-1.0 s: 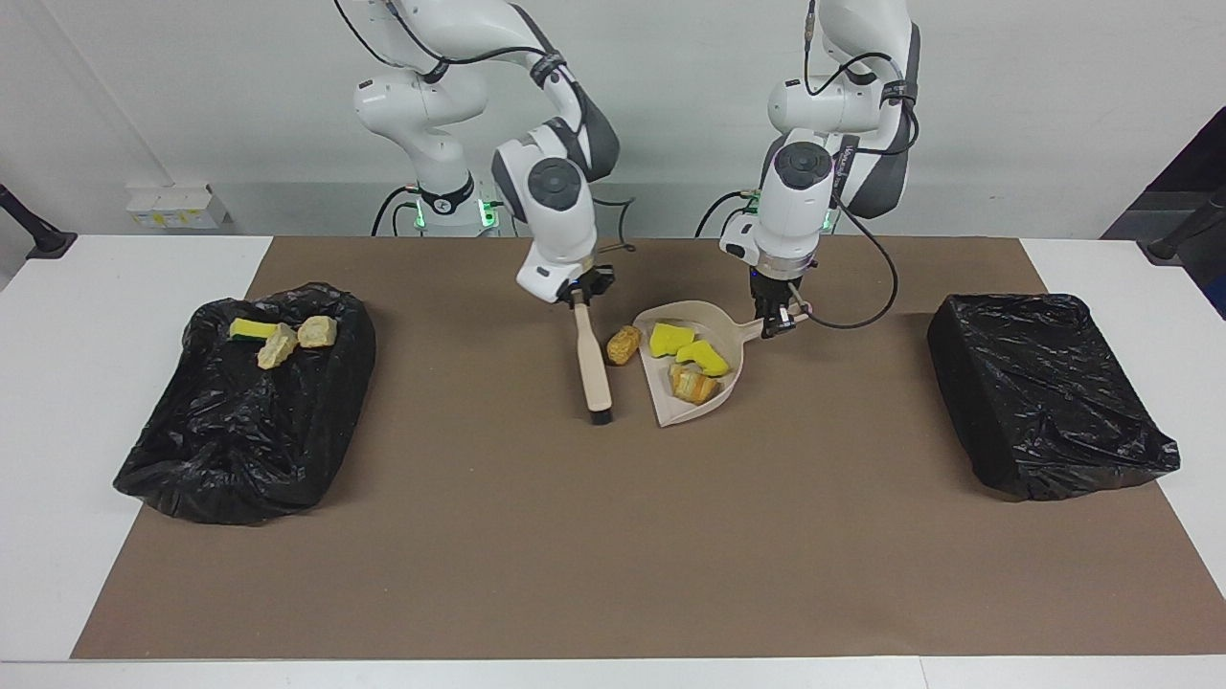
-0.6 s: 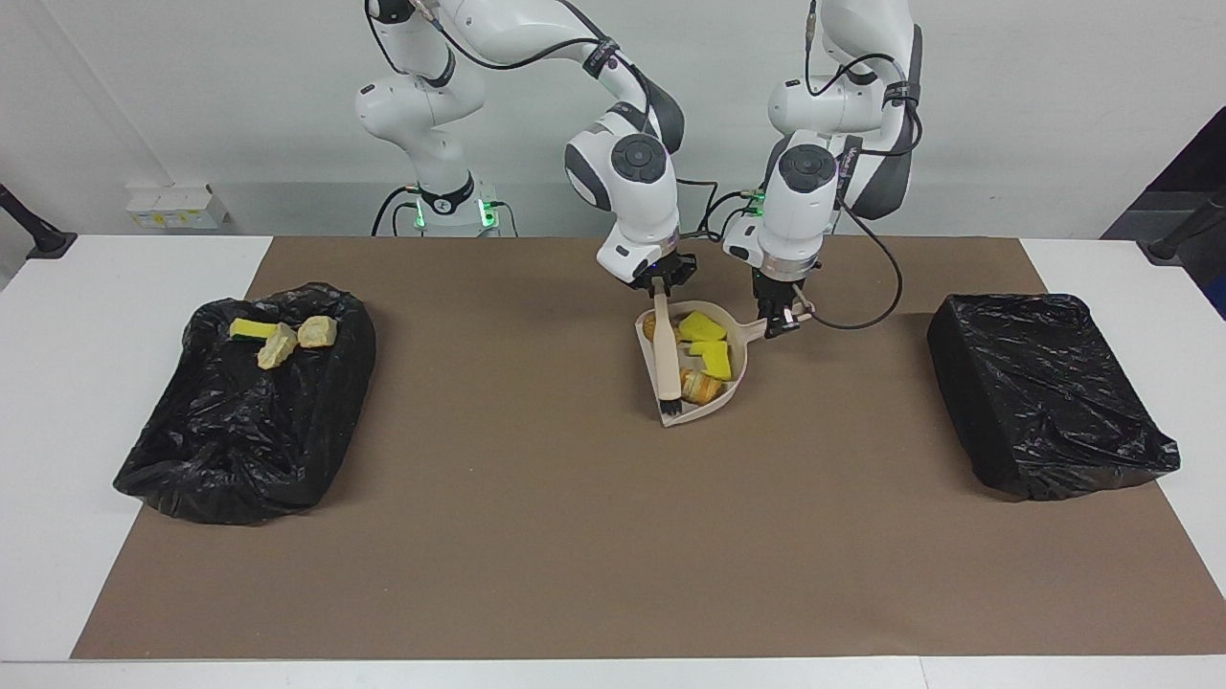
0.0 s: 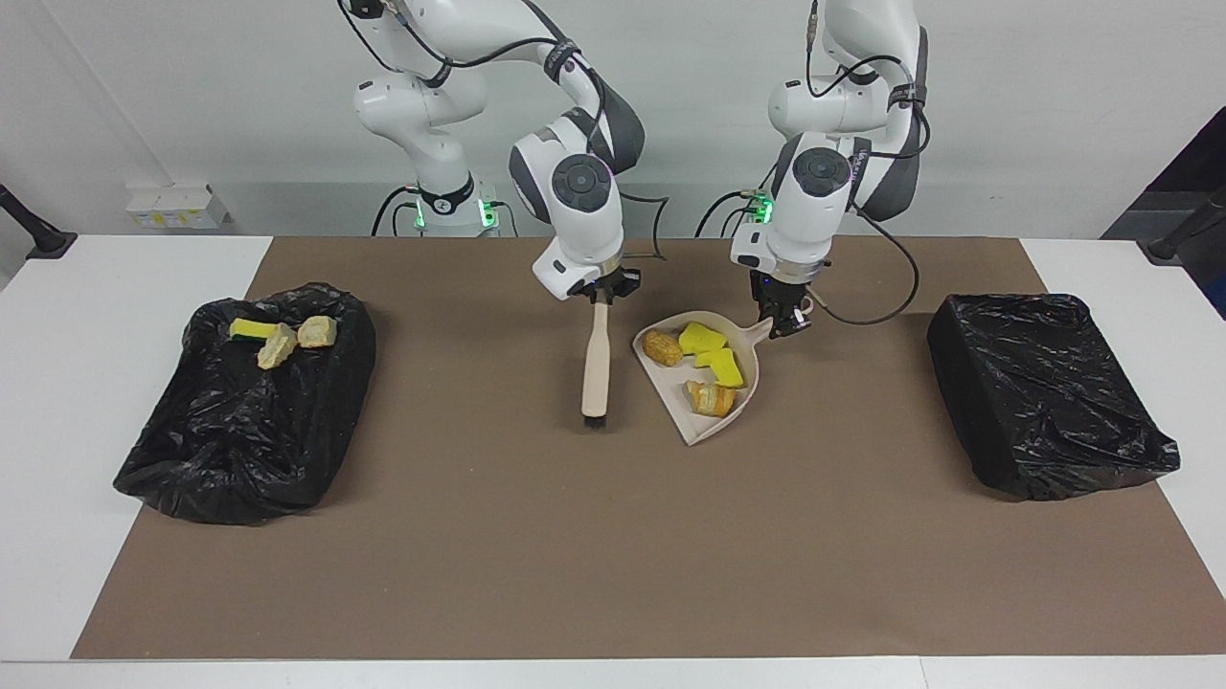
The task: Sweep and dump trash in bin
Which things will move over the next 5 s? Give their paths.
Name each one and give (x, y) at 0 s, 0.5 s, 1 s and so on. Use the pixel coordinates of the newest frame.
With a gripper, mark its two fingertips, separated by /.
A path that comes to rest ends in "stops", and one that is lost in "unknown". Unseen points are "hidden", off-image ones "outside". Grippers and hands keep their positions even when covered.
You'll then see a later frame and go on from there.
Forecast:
beige hand brush: (596, 362) (612, 332) (638, 308) (637, 297) (634, 291) stops
beige dustpan: (701, 371) (741, 395) (810, 411) (964, 395) (1074, 374) (1119, 342) (1139, 315) (1107, 338) (1043, 377) (879, 413) (709, 443)
brown bread roll: (661, 348) (693, 378) (757, 401) (905, 401) (1009, 382) (1029, 367) (1012, 375) (1013, 375) hidden (1013, 375) (1013, 375)
yellow sponge piece: (701, 339) (731, 359) (788, 374) (919, 366) (1023, 349) (1059, 324) (1039, 318) (1025, 325) hidden (1036, 327) (1036, 327)
yellow sponge piece: (720, 366) (760, 383) (827, 394) (971, 379) (1080, 359) (1106, 345) (1063, 355) (1038, 364) hidden (1050, 362) (1050, 362)
pale crusty bread chunk: (709, 398) (760, 422) (838, 435) (993, 418) (1103, 396) (1111, 396) (1071, 414) (1073, 415) hidden (1073, 415) (1073, 415)
robot's left gripper: (765, 326)/(775, 338) (797, 335)/(811, 346) (879, 331)/(898, 339) (1001, 307)/(1022, 311) (1132, 276)/(1156, 281) (1184, 243)/(1208, 251) (1195, 220)/(1219, 230) outside (1071, 287)/(1096, 294) (843, 330)/(864, 332) (687, 364)/(706, 365)
robot's right gripper: (593, 300)/(606, 301) (603, 271)/(617, 271) (631, 252)/(644, 252) (628, 247)/(651, 248) (614, 241)/(664, 241) (548, 267)/(607, 260) (421, 278)/(488, 271) (323, 287)/(393, 283) (286, 259)/(358, 258) stops

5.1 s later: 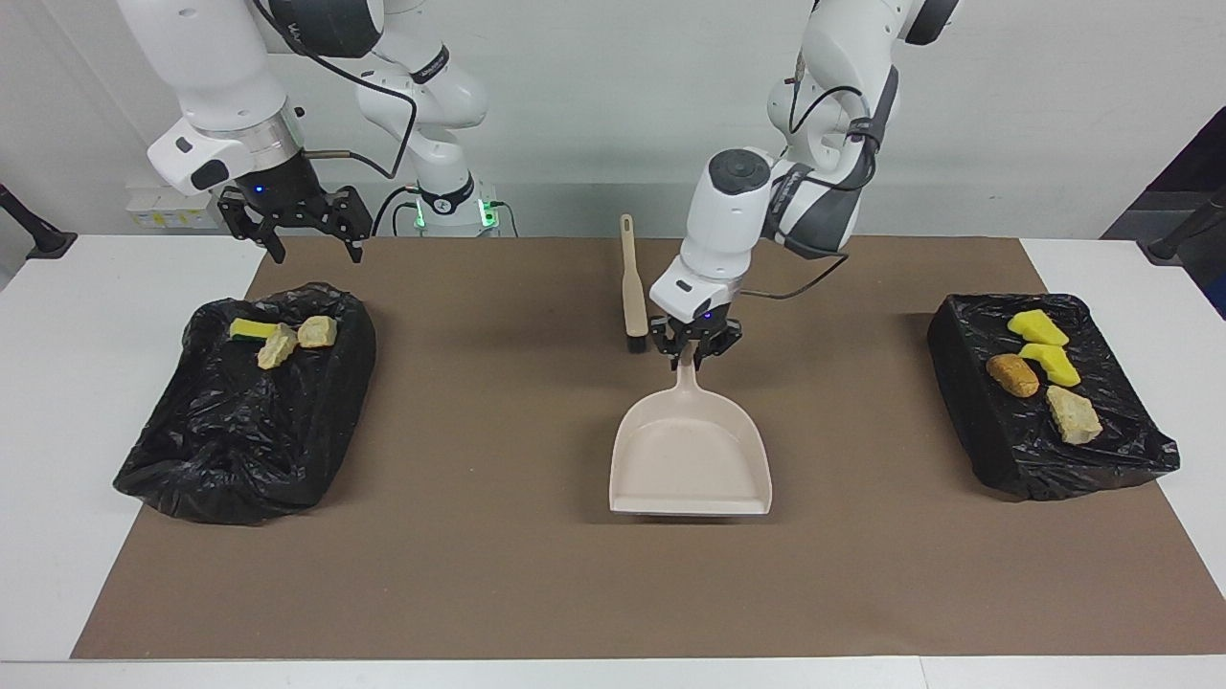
beige dustpan: (690, 446) (652, 451) (640, 452) stops
robot's left gripper: (677, 369)/(696, 369) (647, 376)/(665, 377) (631, 382)/(648, 382) (671, 400)/(724, 392) (770, 395)/(825, 382) (886, 336)/(949, 328) (938, 255)/(1006, 247) (944, 225)/(1012, 219) (931, 222)/(996, 220) stops

